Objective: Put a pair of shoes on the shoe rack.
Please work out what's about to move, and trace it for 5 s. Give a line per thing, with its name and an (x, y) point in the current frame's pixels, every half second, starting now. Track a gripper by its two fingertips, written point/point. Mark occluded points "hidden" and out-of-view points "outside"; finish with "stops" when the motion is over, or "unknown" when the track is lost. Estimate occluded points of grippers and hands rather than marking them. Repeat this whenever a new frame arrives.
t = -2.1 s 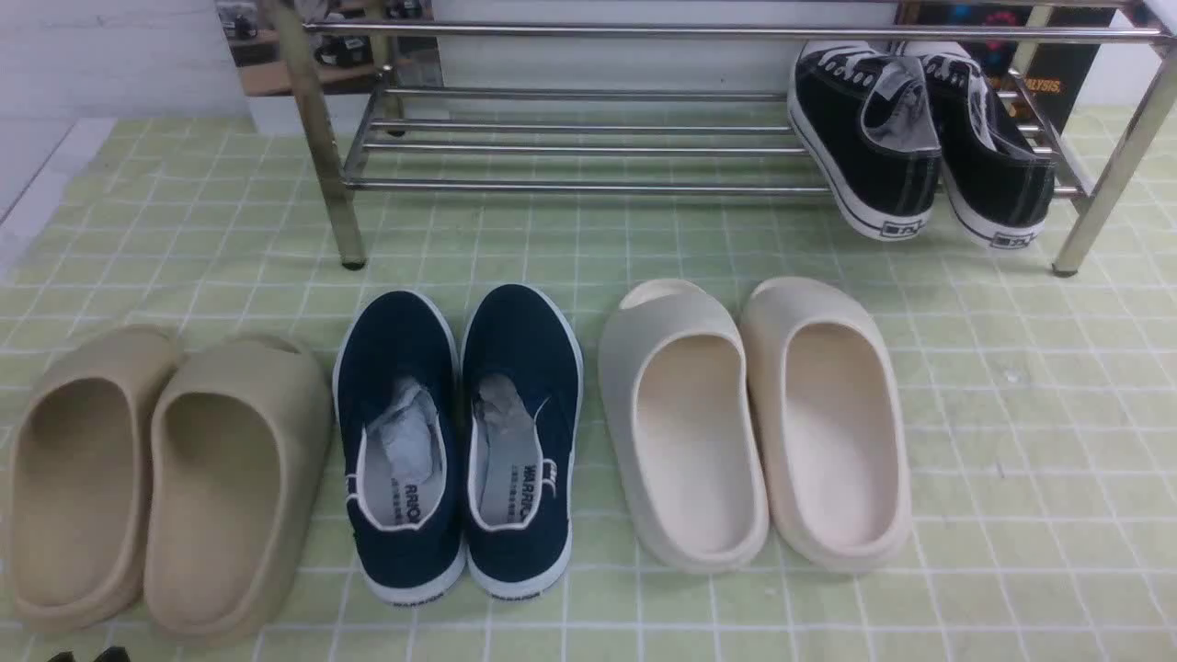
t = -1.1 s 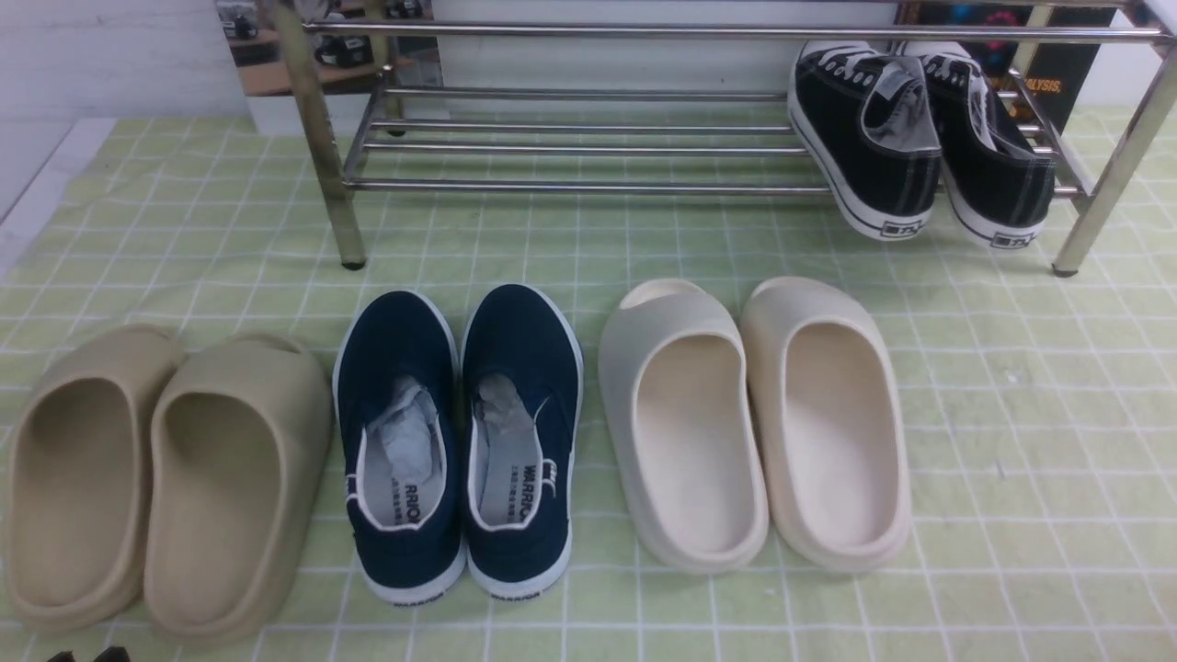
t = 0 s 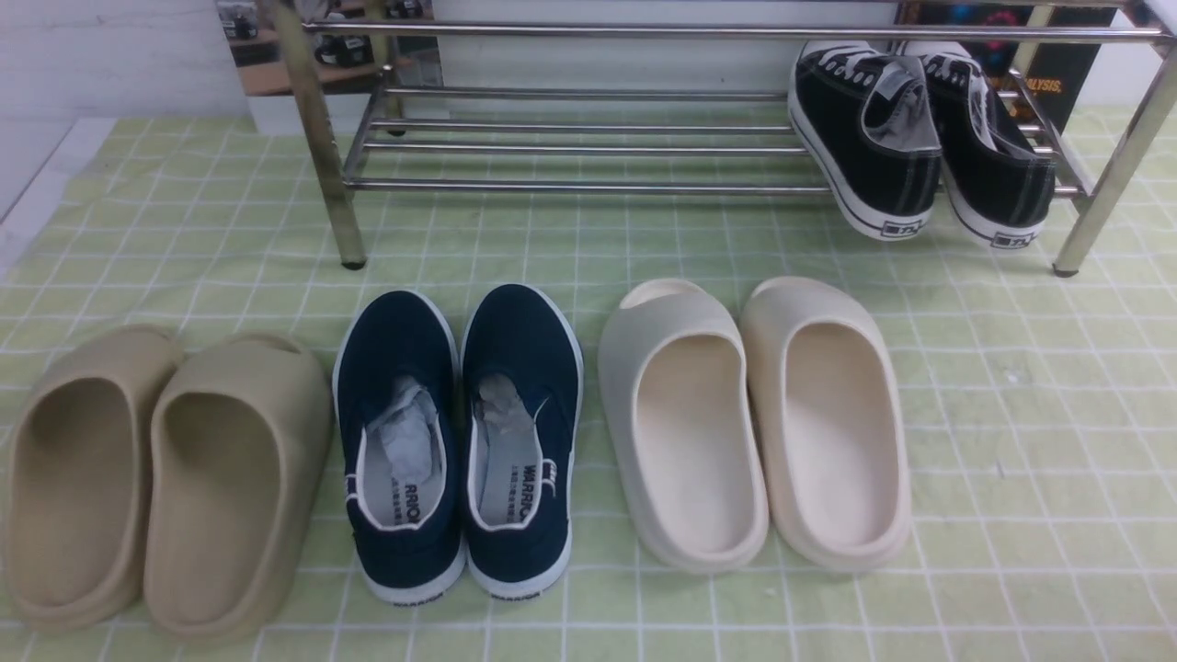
navy canvas slip-on shoe: (399, 447) (399, 447) (399, 447) (436, 343) (473, 240) (509, 136) (512, 145) (517, 145) (525, 141) stops
robot's left gripper: outside (35, 304)/(35, 304) (326, 443)/(371, 429) (367, 447)/(370, 446) (426, 232)/(429, 232) (480, 155)/(483, 154) (459, 117)/(509, 102) (395, 32)/(434, 26) (456, 212)/(466, 211) (426, 247)/(472, 241) (442, 442)/(498, 435)

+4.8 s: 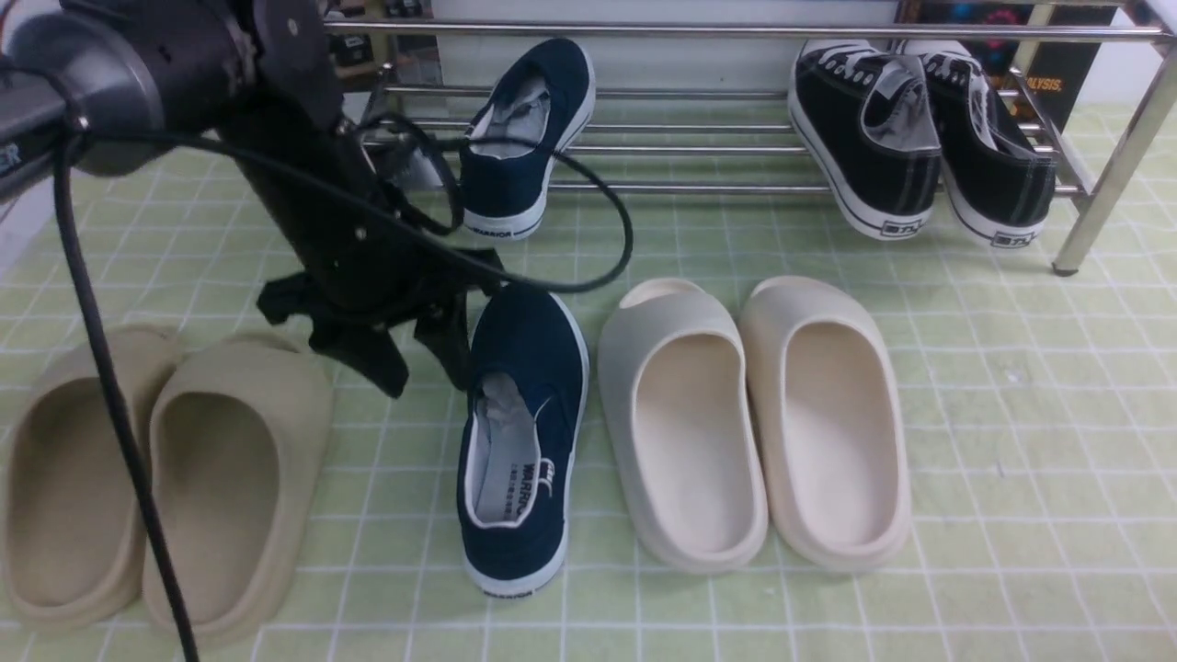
navy canvas slip-on shoe: (522, 440) (515, 438) (590, 288) (637, 181) (642, 136) (642, 154) (642, 154) (645, 145) stops
robot's left gripper: (419, 380)/(479, 370) (480, 433)/(481, 433) (562, 246)/(564, 246) (617, 169)/(619, 169) (618, 129)/(631, 125) (590, 88)/(635, 76) (606, 202)/(606, 202) (661, 224)/(661, 224) (570, 225)/(570, 225) (514, 235)/(514, 235) (511, 193)/(511, 193)

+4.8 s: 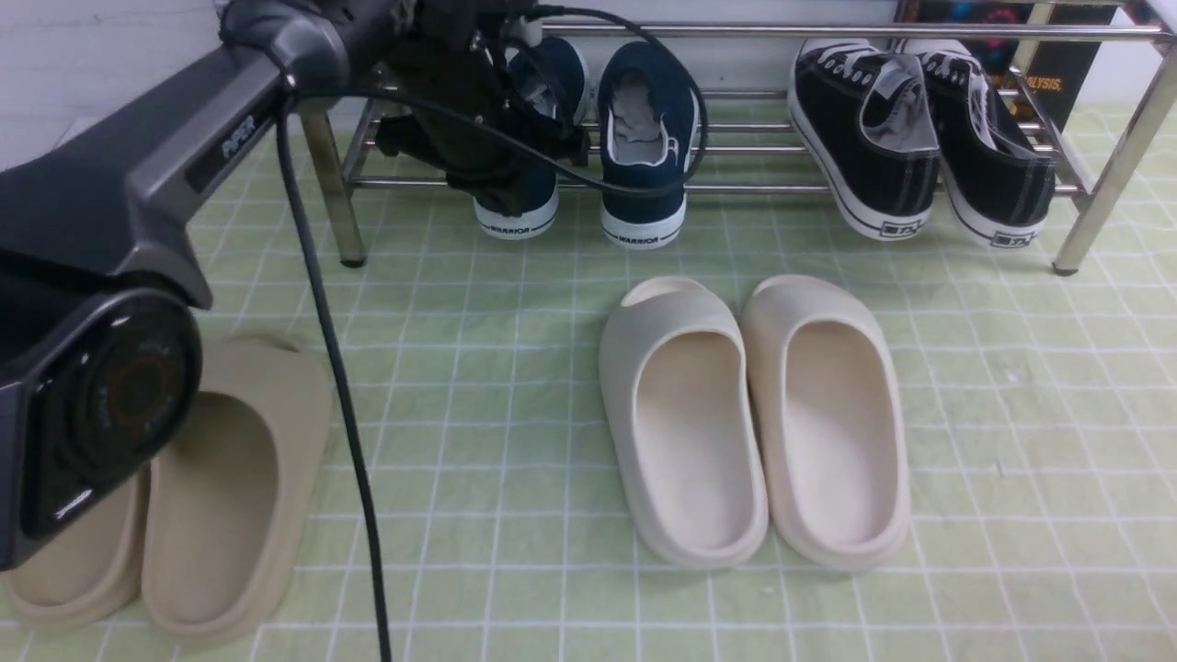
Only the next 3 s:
robot's left gripper: (529, 199)/(530, 199) (424, 95)/(424, 95) (293, 371)/(293, 371) (210, 557)/(210, 557) outside stops

